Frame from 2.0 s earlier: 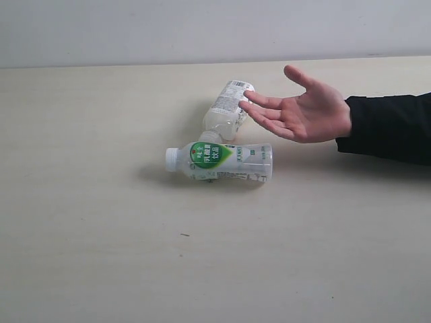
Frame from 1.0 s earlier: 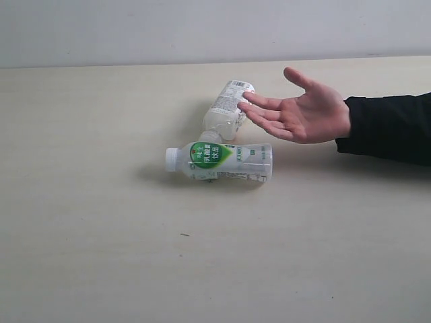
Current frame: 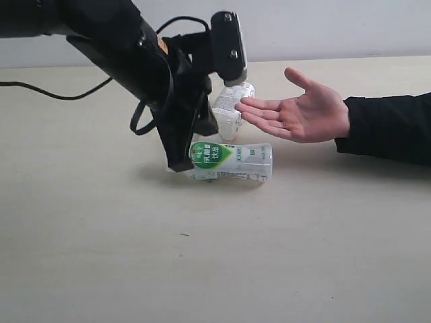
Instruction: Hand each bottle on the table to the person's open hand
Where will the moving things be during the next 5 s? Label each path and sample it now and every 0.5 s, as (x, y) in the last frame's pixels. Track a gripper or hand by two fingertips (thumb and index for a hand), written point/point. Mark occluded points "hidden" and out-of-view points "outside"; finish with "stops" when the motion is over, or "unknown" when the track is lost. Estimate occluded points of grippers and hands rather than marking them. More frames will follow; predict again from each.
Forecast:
green-labelled plastic bottle: (220, 161) (220, 161) (220, 161) (220, 164) (218, 157) (215, 134) (211, 110) (228, 80) (272, 83) (302, 116) (308, 132)
person's hand: (287, 71)/(242, 100) (287, 71)/(242, 100) (287, 72)/(242, 101) (287, 73)/(242, 102) (287, 75)/(243, 103) (286, 78)/(244, 106) (286, 81)/(245, 109) (283, 83)/(242, 110) (285, 86)/(243, 113) (287, 90)/(244, 118) (290, 96)/(246, 126)
robot's left gripper: (213, 129)/(213, 129) (221, 131)/(224, 165) (231, 135)/(235, 180) (232, 143)/(236, 186) (231, 157)/(233, 192) (219, 168)/(219, 203) (223, 121)/(236, 158) (206, 42)/(252, 46) (257, 80)/(308, 79) (279, 105)/(323, 96) (287, 130)/(327, 123)

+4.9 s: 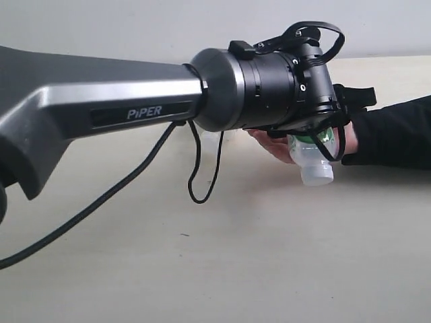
green-labelled plastic bottle: (308, 132) (308, 134) (308, 136) (307, 136) (304, 135) (326, 108) (355, 75) hidden hidden hidden hidden
person's hand: (290, 96)/(246, 126) (290, 97)/(246, 128) (291, 99)/(246, 129) (293, 100)/(247, 129) (299, 102)/(248, 126) (323, 75)/(271, 111) (352, 42)/(300, 93) outside outside outside outside
robot's left gripper: (288, 124)/(329, 116) (291, 138)/(332, 132) (285, 138)/(339, 132) (288, 115)/(344, 109) (307, 47)/(308, 47) (259, 115)/(260, 116) (65, 145)/(65, 146) (65, 202)/(65, 203) (62, 193)/(62, 194) (65, 217)/(65, 218) (53, 151)/(53, 151)

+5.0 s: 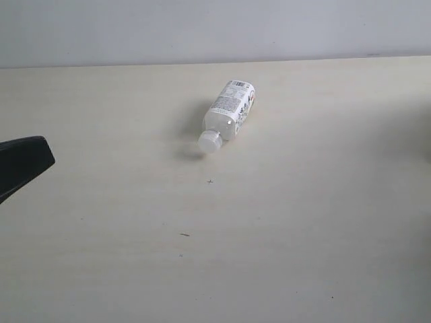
person's hand: outside outside outside outside outside (269, 81)/(224, 118) (269, 84)/(225, 120) (269, 88)/(225, 123) (270, 90)/(226, 127) (274, 89)/(226, 132) (277, 88)/(226, 134)
robot's left gripper: (53, 151)/(53, 151) (52, 150)/(53, 150) (48, 133)/(49, 133) (55, 147)/(55, 147) (55, 150)/(56, 150) (47, 101)/(47, 101) (142, 31)/(143, 31) (192, 75)/(227, 90) (208, 87)/(243, 99) (215, 92)/(251, 105) (213, 113)/(249, 128)

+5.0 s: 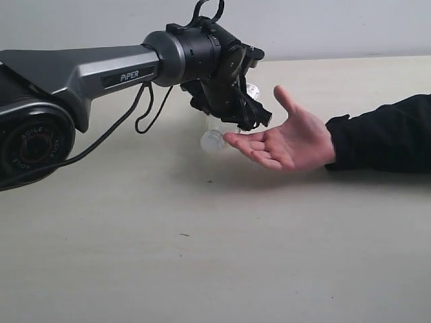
clear bottle with white label: (230, 116) (220, 64) (235, 75) (273, 130) (293, 142) (295, 151) (296, 150) (299, 156) (305, 158) (302, 164) (299, 164)
person's hand: (277, 88)/(226, 135) (277, 88)/(226, 131) (276, 90)/(230, 128) (277, 93)/(232, 131) (280, 95)/(235, 136) (282, 98)/(240, 145) (284, 99)/(243, 151) (285, 101)/(246, 155) (286, 102)/(249, 159) (287, 100)/(249, 159) (289, 95)/(249, 159)
robot's left gripper: (215, 114)/(247, 127) (203, 60)/(238, 70) (212, 72)/(255, 81) (253, 137)/(303, 137) (268, 141)/(314, 128) (269, 164)/(311, 153) (272, 159)/(314, 149) (275, 165)/(317, 156) (266, 166)/(327, 155) (266, 166)/(327, 156) (264, 162)/(320, 152)

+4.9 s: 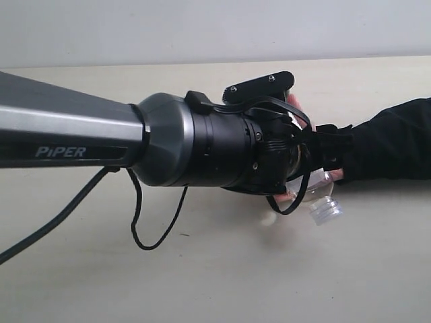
clear bottle with white label: (301, 165) (293, 159) (299, 123) hidden hidden hidden hidden hidden hidden hidden hidden
person's hand: (290, 96)/(250, 159) (287, 92)/(246, 154) (296, 65)/(257, 118) outside outside outside outside outside outside outside outside
robot's left gripper: (263, 163)/(323, 153) (259, 159)/(316, 149) (264, 139)/(330, 130) (276, 72)/(286, 72) (224, 146)/(225, 147) (165, 170)/(165, 171) (132, 157)/(132, 158) outside outside outside outside

